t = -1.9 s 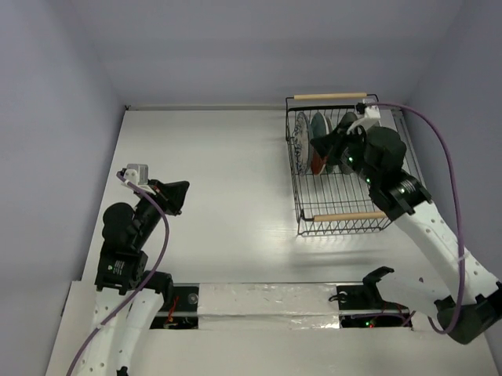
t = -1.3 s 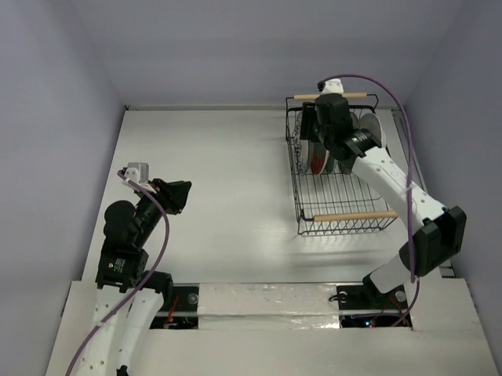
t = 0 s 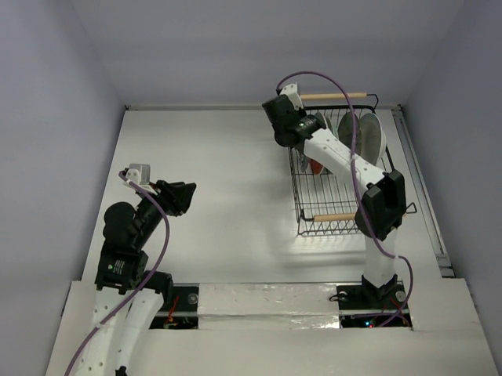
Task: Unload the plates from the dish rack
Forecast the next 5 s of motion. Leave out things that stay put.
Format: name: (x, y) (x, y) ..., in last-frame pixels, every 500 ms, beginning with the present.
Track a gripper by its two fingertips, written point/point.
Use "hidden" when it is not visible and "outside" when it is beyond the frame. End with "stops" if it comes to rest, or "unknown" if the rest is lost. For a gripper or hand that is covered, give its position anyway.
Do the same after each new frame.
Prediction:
blue floral white plate: (303, 143) (298, 122) (262, 116) (208, 170) (204, 179) (205, 183) stops
red and teal plate: (319, 143) (319, 143) (319, 143) (319, 143) (319, 143) hidden hidden (319, 143) (318, 143) (298, 135) (278, 127)
left gripper: (164, 181)/(195, 184) (163, 181)/(195, 184) (158, 181)/(188, 182) (152, 179)/(180, 180) (153, 179)/(181, 180) (151, 179)/(181, 181) (149, 180)/(179, 182) (155, 179)/(185, 181) (156, 179)/(187, 181) stops
right gripper: (295, 143)/(300, 143) (299, 122)/(304, 123) (282, 112)/(286, 115) (224, 160)/(229, 163) (218, 172)/(224, 175) (242, 161)/(248, 163) (278, 137)/(283, 138) (312, 146)/(323, 146) (315, 144)/(321, 144) (303, 135)/(308, 136) (291, 126)/(296, 128)

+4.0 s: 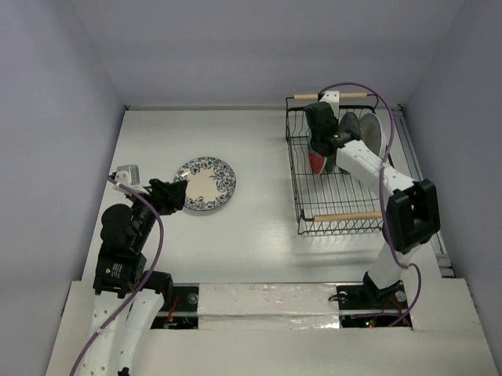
red and teal plate: (319, 143) (299, 135) (279, 128) (259, 120) (223, 152) (205, 170) (205, 177) (205, 181) stops
left gripper: (156, 179)/(187, 181) (158, 179)/(189, 181) (160, 178)/(190, 180) (162, 178)/(192, 180) (162, 177)/(192, 180) (162, 178)/(193, 180) (162, 178)/(193, 181) (162, 178)/(193, 181) (163, 176)/(193, 180) (167, 174)/(196, 181) (168, 176)/(198, 183)
right gripper: (315, 145)/(322, 145) (303, 136)/(309, 137) (291, 126)/(296, 128) (279, 117)/(284, 120) (241, 147)/(246, 150) (223, 165)/(228, 168) (219, 171)/(226, 174) (217, 174)/(232, 180) (225, 164)/(240, 172) (260, 159)/(268, 166) (314, 145)/(327, 148)

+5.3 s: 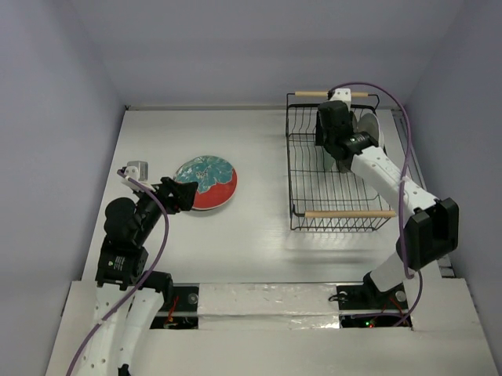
mint green flower plate: (329, 143) (329, 143) (334, 142) (322, 129) (239, 156) (218, 172) (205, 182) stops
right gripper: (317, 144)/(332, 146) (322, 143)/(330, 143) (332, 139)/(337, 139) (338, 126)/(342, 130) (259, 146)/(264, 150) (238, 163)/(243, 166) (221, 174)/(231, 178) (219, 175)/(234, 179) (275, 152)/(286, 156) (328, 142)/(341, 144) (340, 143)/(353, 145)

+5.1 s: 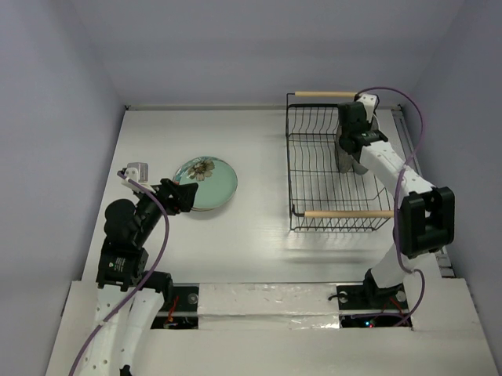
grey reindeer plate: (347, 142) (347, 142) (353, 139) (339, 122) (271, 135) (224, 169) (212, 176) (208, 181) stops
right gripper: (341, 143)/(354, 145) (344, 143)/(351, 143) (349, 139)/(355, 139) (350, 129)/(355, 132) (291, 138)/(295, 142) (243, 168)/(247, 171) (230, 175)/(235, 178) (218, 181)/(229, 186) (224, 185)/(238, 192) (241, 177)/(245, 184) (299, 159)/(306, 166)

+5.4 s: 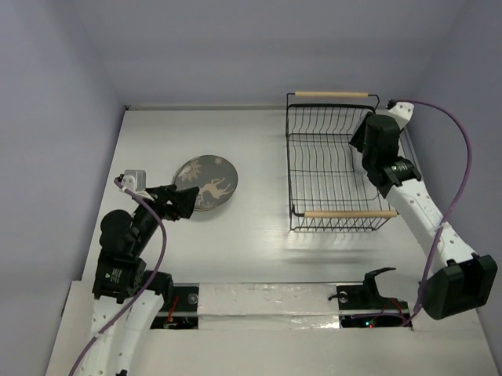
white plate with pale blue rim: (367, 143) (367, 143) (367, 143) (367, 143) (368, 139) (362, 125) (276, 143) (214, 171) (201, 175) (202, 179) (205, 180)
left gripper: (175, 185)/(198, 187) (178, 186)/(201, 191) (178, 187)/(200, 192) (177, 187)/(200, 193) (177, 187)/(200, 193) (177, 187)/(200, 193) (174, 185)/(196, 188) (167, 183)/(193, 184) (162, 180)/(192, 183) stops
right gripper: (349, 143)/(360, 150) (365, 145)/(378, 151) (365, 144)/(375, 149) (365, 144)/(372, 147) (364, 137)/(371, 140) (371, 134)/(376, 138) (293, 136)/(297, 139) (233, 156)/(237, 160) (220, 162)/(226, 166) (217, 164)/(228, 169) (219, 166)/(236, 175)

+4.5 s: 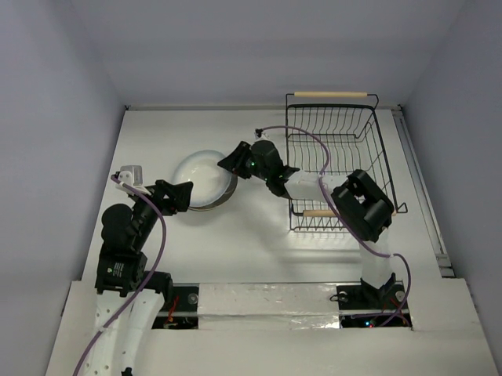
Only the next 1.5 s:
left gripper: (162, 180)/(192, 183) (162, 181)/(193, 183) (162, 179)/(191, 181) (144, 163)/(175, 163)
right gripper: (217, 164)/(228, 169) (219, 166)/(236, 175) (252, 140)/(261, 156) (385, 139)/(383, 175)

